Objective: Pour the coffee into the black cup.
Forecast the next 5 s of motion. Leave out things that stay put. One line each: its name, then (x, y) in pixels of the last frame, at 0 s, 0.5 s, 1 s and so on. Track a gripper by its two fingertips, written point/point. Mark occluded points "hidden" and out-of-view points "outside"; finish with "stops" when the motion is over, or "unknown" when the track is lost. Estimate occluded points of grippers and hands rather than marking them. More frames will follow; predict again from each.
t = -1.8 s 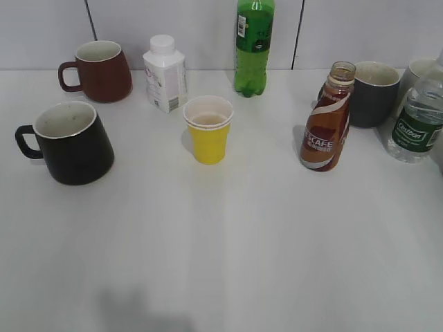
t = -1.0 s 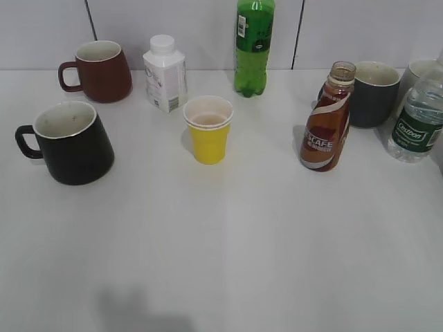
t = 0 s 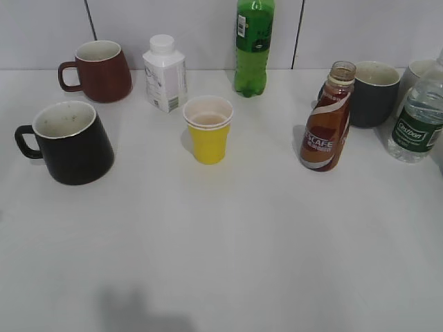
black mug: (70, 142) (70, 142) (70, 142) (70, 142) (70, 142) (69, 142) (69, 141) (71, 139) (72, 139) (79, 135) (90, 130)
robot's left gripper: outside outside outside outside outside/(13, 154) outside/(23, 138) (15, 141)/(40, 144) (14, 139)/(38, 142) (24, 130)/(45, 132) (51, 121)/(63, 124) (65, 118)/(69, 119)

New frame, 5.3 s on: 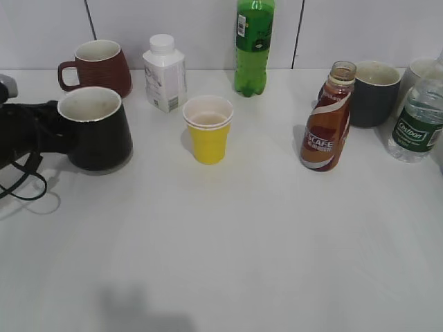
black mug: (93, 129) (113, 120) (139, 130) (154, 139) (154, 139) (154, 139) (154, 139) (154, 139) (154, 139) (175, 134) (197, 130)
brown Nescafe coffee bottle: (327, 119) (327, 119) (327, 119) (327, 119) (327, 119) (327, 119) (327, 119) (327, 119) (330, 116) (343, 88) (357, 61)
robot's left gripper: (68, 107)/(71, 108) (87, 92)/(89, 93) (144, 101)/(146, 102) (146, 106)/(148, 107) (146, 106)/(148, 108) (146, 106)/(148, 108) (146, 106)/(148, 108) (146, 106)/(148, 108) (146, 106)/(148, 108) (146, 106)/(148, 108) (185, 99)/(187, 101)
robot's right gripper: outside outside outside outside outside (435, 84)/outside (355, 144)/(400, 131) (313, 156)/(349, 144) (297, 132)/(327, 124) (298, 130)/(325, 122) (315, 86)/(346, 65)

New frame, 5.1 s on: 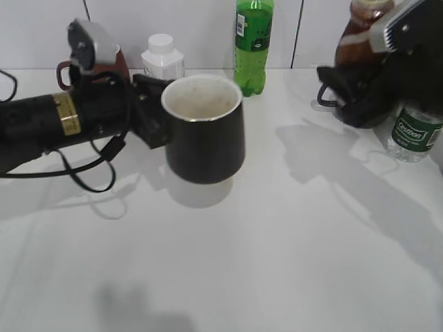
black mug: (202, 129) (258, 119) (279, 128) (284, 131) (285, 142) (285, 146) (285, 146) (285, 146) (285, 147) (285, 148) (284, 156)
brown Nescafe coffee bottle: (360, 54) (364, 33) (363, 26) (361, 29) (356, 29) (353, 29) (352, 29) (352, 29) (351, 31) stops
robot's left gripper: (196, 91)/(198, 93) (251, 73)/(253, 75) (273, 86)/(274, 88) (276, 84)/(278, 86) (282, 96)/(284, 98) (283, 97)/(284, 99) (283, 97)/(284, 99) (283, 97)/(284, 99) (283, 97)/(284, 99) (283, 98)/(285, 100) (285, 104)/(286, 107)
robot's right gripper: (323, 71)/(355, 45) (323, 56)/(350, 13) (328, 35)/outside (332, 36)/outside (330, 41)/outside (330, 42)/outside stops

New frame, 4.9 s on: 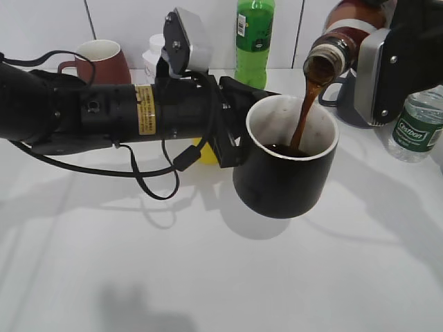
black mug: (284, 156) (284, 156) (284, 156) (285, 157) (285, 157) (287, 152) (275, 129) (194, 94) (97, 83) (96, 93) (94, 104)
brown Nescafe coffee bottle: (351, 33) (350, 34) (349, 35) (349, 35) (348, 31) (350, 23) (355, 17) (347, 14) stops
robot's left gripper: (285, 104)/(286, 107) (285, 104)/(286, 107) (285, 104)/(287, 106) (286, 104)/(288, 107) (288, 103)/(289, 106) (289, 100)/(291, 103) (279, 83)/(281, 85) (182, 51)/(183, 53) (65, 53)/(67, 54) (46, 72)/(49, 72) (63, 92)/(65, 93)
robot's right gripper: (332, 41)/outside (332, 40)/outside (331, 36)/outside (331, 33)/outside (328, 27)/outside (322, 30)/outside (311, 33)/outside (308, 25)/(341, 2) stops

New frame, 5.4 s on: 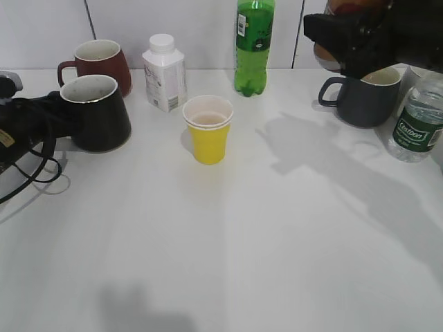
brown Nescafe coffee bottle: (347, 14) (347, 14) (345, 29) (333, 65) (317, 94) (305, 107) (302, 109) stops
robot's left gripper: (68, 97)/(70, 97) (64, 99)/(74, 100) (37, 115)/(50, 115) (20, 114)/(35, 115) (41, 87)/(56, 92) (36, 83)/(52, 88) (36, 83)/(52, 88) (38, 90)/(53, 95) (45, 109)/(61, 115) (59, 156)/(75, 159) (33, 136)/(52, 136)
robot's right gripper: (308, 24)/(341, 3) (308, 24)/(341, 3) (306, 34)/(339, 17) (294, 91)/(323, 79) (278, 118)/(303, 108) (276, 124)/(300, 113) (271, 131)/(301, 118) (279, 147)/(309, 133) (297, 163)/(329, 148) (342, 163)/(376, 143) (366, 110)/(413, 98)

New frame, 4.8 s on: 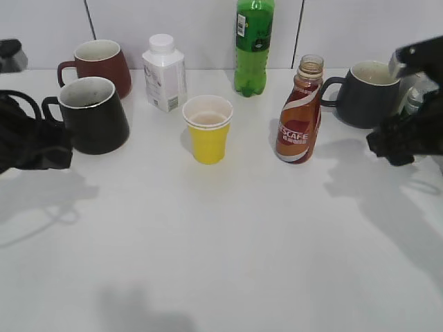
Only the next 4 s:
robot's left gripper: (52, 159)/(70, 159) outside outside outside stops
robot's right gripper: (373, 140)/(416, 128) (396, 70)/outside outside outside stops

